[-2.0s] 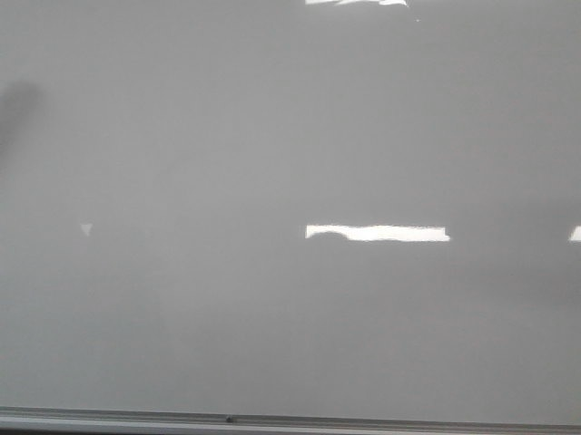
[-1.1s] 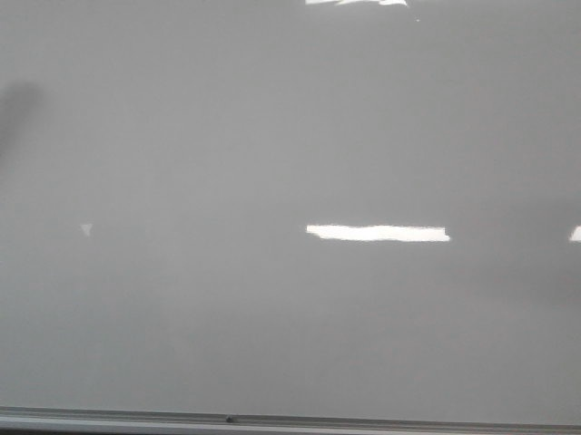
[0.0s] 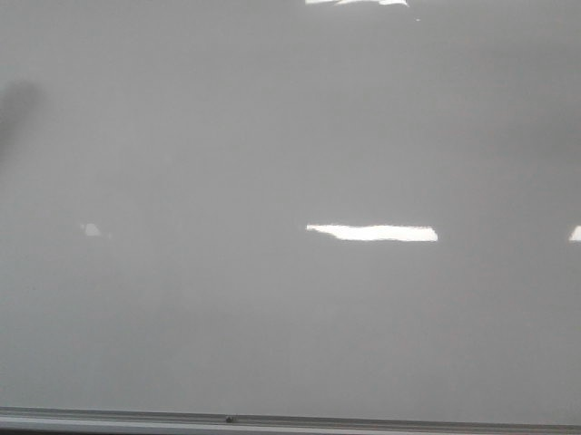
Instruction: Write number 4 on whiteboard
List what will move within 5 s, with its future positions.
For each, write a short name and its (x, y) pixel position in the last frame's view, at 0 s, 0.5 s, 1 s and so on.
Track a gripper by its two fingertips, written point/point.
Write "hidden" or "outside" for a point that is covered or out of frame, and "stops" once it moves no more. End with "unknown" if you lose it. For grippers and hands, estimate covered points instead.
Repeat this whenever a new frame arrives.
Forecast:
black and white marker with taped magnet: hidden hidden hidden hidden hidden hidden hidden hidden hidden (167, 50) (224, 84)
robot's left gripper: outside outside outside outside outside outside outside outside (2, 79)/(6, 82) (142, 130)/(140, 138) (172, 151)/(169, 160)
robot's right gripper: outside outside outside outside outside outside outside outside outside (527, 0)/outside (316, 26)/(319, 20)

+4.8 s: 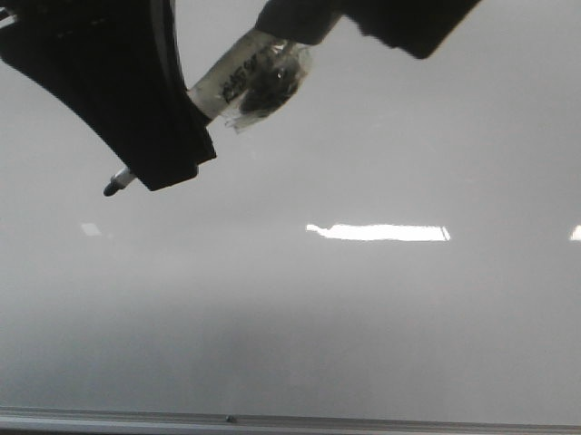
black and white marker with taped magnet: (224, 83) (223, 84) (233, 92) (340, 74) (478, 13) (492, 27) (447, 39) (405, 64) (405, 100) (433, 113) (409, 76)
robot's left gripper: (172, 151)/(170, 161) (171, 151)/(169, 160) (172, 149)/(168, 161) (65, 2)/(70, 14) outside outside outside stops
robot's right gripper: (381, 12)/(373, 7) (301, 23)/(305, 19) (308, 27)/(310, 24) (415, 16)/(415, 10) outside (557, 19)/(579, 20) (476, 39)/(498, 39) (431, 48)/(453, 47) (402, 122)/(421, 119) (481, 127)/(502, 123) (441, 81)/(462, 78)

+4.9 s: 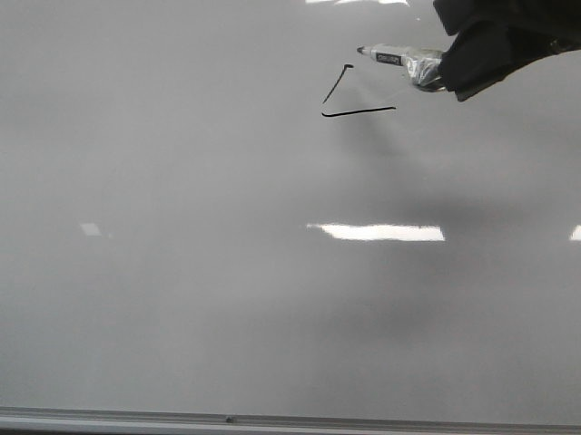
black and white marker with taped magnet: (409, 62) (409, 125) (446, 123) (508, 62) (508, 80) (508, 77) (339, 18) hidden hidden (4, 71) (15, 107)
robot's left gripper: outside outside outside outside (419, 86)/(452, 121) (423, 103)/(430, 113) (277, 55)/(283, 64) outside outside outside (14, 156)/(26, 155)
robot's right gripper: (449, 75)/(470, 72) (447, 179)/(466, 173) (463, 141)/(483, 135) outside outside outside outside outside outside outside outside

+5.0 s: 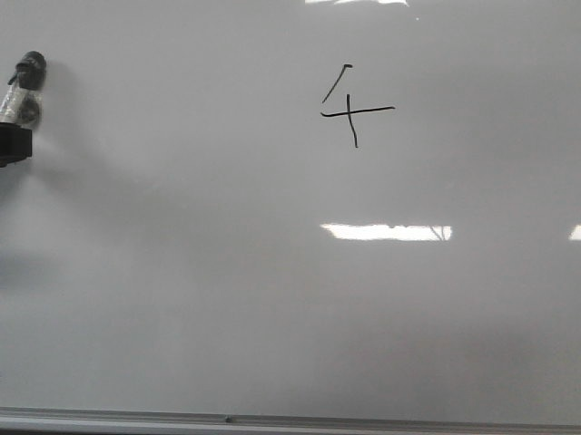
black and white marker with taped magnet: (15, 106) (15, 118) (15, 125) stops
robot's left gripper: (13, 153)/(24, 152) (2, 169)/(37, 167) outside outside outside outside outside outside stops

